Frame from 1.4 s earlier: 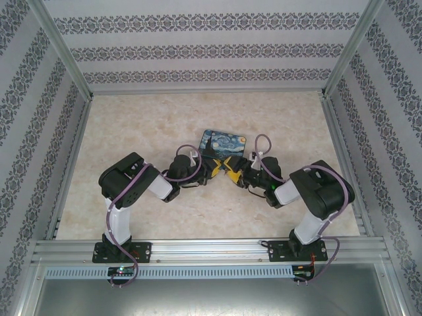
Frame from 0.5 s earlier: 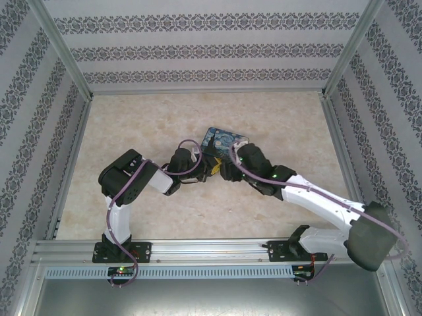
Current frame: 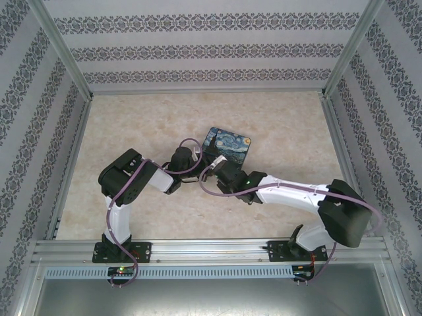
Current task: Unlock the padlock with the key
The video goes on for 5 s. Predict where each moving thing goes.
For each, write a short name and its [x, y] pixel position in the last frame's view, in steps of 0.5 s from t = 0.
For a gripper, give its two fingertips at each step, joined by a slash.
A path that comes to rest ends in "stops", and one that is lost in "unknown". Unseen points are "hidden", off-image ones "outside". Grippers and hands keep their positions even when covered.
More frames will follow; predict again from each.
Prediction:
robot's right gripper: [225, 180]/[231, 175] [224, 174]/[228, 171] [223, 173]/[227, 171] [226, 170]/[227, 170] [222, 171]/[228, 168] [223, 166]/[230, 162] [225, 175]/[231, 170] [224, 170]/[229, 166] [227, 167]/[227, 167] [217, 170]/[227, 167] [213, 175]/[229, 175]

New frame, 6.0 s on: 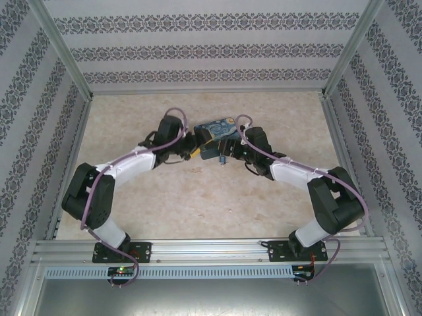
small blue padlock: [222, 157] [222, 157] [224, 157] [225, 157] [227, 157] [227, 157] [228, 156] [233, 146] [235, 142] [222, 158] [210, 179]
small silver key: [222, 165] [222, 165] [223, 165] [225, 166] [227, 167] [227, 167] [226, 166] [230, 154] [232, 149] [220, 166] [205, 186]
robot's left gripper: [200, 150]/[211, 139] [190, 138]/[206, 132] [189, 140]/[205, 135] [190, 140]/[206, 135] [188, 143]/[206, 141] [189, 145]/[207, 146] [192, 145]/[209, 146] [194, 144]/[210, 145] [195, 144]/[211, 145] [196, 148]/[214, 149] [188, 137]/[208, 136]
robot's right gripper: [222, 145]/[235, 148] [226, 161]/[235, 163] [220, 159]/[228, 160] [223, 159]/[224, 159] [227, 160]/[227, 160] [227, 160]/[227, 160] [228, 158]/[229, 158] [230, 149]/[230, 149] [237, 141]/[237, 141] [220, 168]/[220, 168] [210, 181]/[212, 182]

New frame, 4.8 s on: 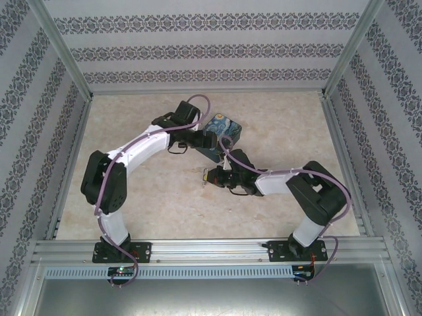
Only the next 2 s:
small blue padlock: [206, 174] [212, 182] stops
robot's left gripper: [194, 144]/[213, 144] [178, 134]/[199, 133] [133, 128]/[160, 126] [122, 148]/[146, 149] [122, 152]/[145, 151]
robot's right gripper: [207, 178]/[207, 178] [220, 171]/[230, 178] [264, 132]/[281, 142] [277, 137]/[300, 142] [276, 146]/[299, 148]

